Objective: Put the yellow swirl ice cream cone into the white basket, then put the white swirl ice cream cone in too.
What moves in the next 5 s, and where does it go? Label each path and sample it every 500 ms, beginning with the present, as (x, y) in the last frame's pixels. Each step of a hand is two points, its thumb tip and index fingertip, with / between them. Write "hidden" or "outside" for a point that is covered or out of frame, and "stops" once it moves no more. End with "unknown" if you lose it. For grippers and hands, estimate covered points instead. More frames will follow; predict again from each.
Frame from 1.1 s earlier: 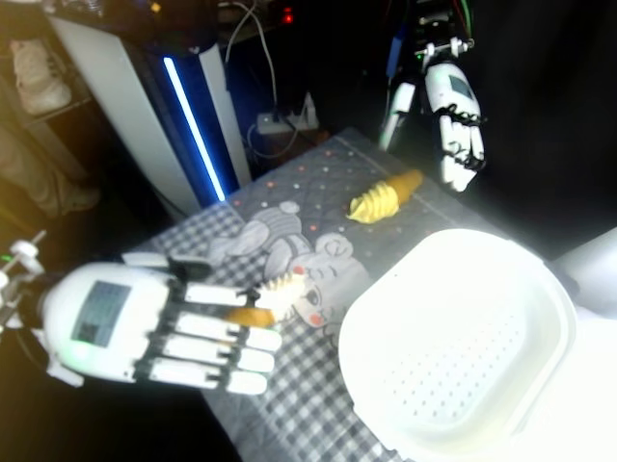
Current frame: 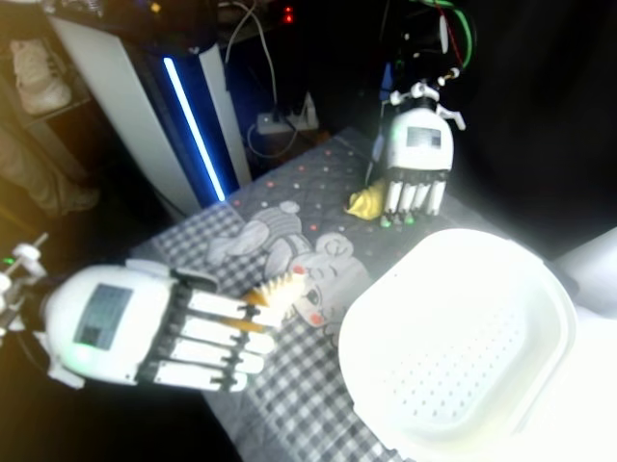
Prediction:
yellow swirl ice cream cone: (384, 195) (416, 193) (474, 231) (475, 272) (492, 272) (489, 271) stops
white swirl ice cream cone: (265, 307) (265, 307) (265, 307) (265, 307) (265, 307) (263, 306) (255, 302) (265, 296) (305, 307) (386, 346) (434, 370)
left robot hand: (218, 284)/(281, 318) (221, 285)/(284, 316) (225, 287)/(286, 320) (230, 262)/(297, 282) (232, 253)/(303, 270) (238, 287)/(304, 304) (244, 288)/(293, 306) (249, 284)/(303, 307) (276, 271)/(351, 303) (335, 245)/(447, 292) (370, 229)/(505, 285)
right robot hand: (367, 185)/(386, 224) (398, 185)/(435, 220) (439, 227)/(510, 256) (433, 246)/(499, 299) (403, 190)/(478, 233) (380, 152)/(435, 185) (377, 156)/(425, 188) (372, 155)/(418, 186) (369, 152)/(413, 182) (369, 148)/(413, 175) (369, 145)/(413, 170)

